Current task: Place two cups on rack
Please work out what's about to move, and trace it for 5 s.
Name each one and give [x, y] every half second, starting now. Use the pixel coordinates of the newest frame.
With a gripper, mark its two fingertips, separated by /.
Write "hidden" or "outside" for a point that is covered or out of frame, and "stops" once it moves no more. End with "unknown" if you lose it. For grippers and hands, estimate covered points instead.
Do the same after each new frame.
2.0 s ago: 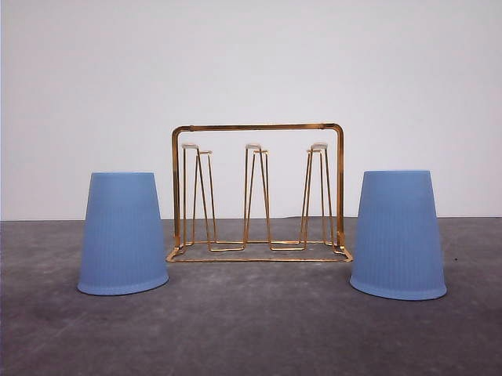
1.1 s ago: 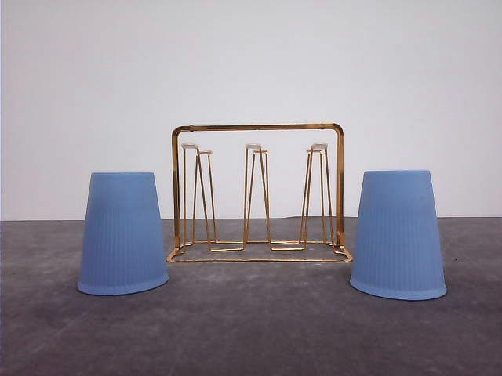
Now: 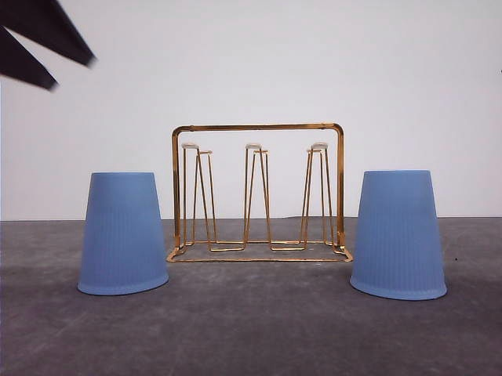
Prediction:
blue ribbed cup: [123, 233] [123, 233] [127, 216] [147, 91] [172, 121] [188, 168] [191, 186] [190, 186] stops
blue ribbed cup: [398, 236] [398, 236] [398, 236] [398, 236] [398, 236] [398, 236] [398, 236] [398, 236] [401, 234] [407, 217] [371, 87]
left gripper: [92, 61]/[54, 85] [167, 172]/[124, 179] [161, 202]/[118, 208] [175, 78]/[128, 91] [199, 110]/[153, 121] [209, 140]/[163, 150] [188, 105]/[140, 123] [104, 122]/[65, 138] [27, 146]/[0, 156] stops
right gripper: outside outside outside outside outside [499, 66]/[500, 89] [498, 67]/[500, 89] [456, 99]/[483, 116] [391, 164]/[438, 173] [372, 197]/[420, 204] [345, 74]/[393, 81]

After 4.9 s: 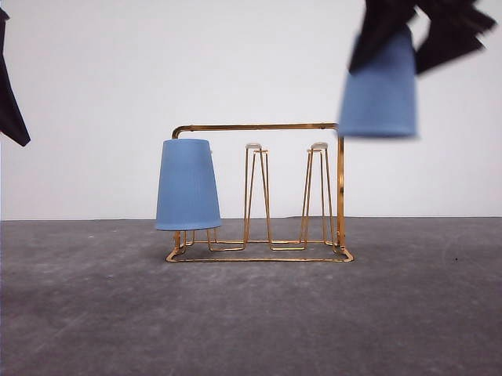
blue ribbed cup: [380, 83] [325, 121] [319, 185] stops
left gripper: [27, 143]/[0, 154] [27, 142]/[0, 153] [31, 139]/[0, 152] [31, 139]/[0, 152] [29, 140]/[0, 153] [4, 150]/[0, 162] [0, 150]/[0, 162] outside outside outside outside
right gripper: [352, 70]/[401, 77] [302, 105]/[347, 113] [293, 162]/[347, 170] [364, 143]/[416, 153] [428, 128]/[476, 142] [466, 176]/[480, 180] [470, 181]/[481, 183] stops

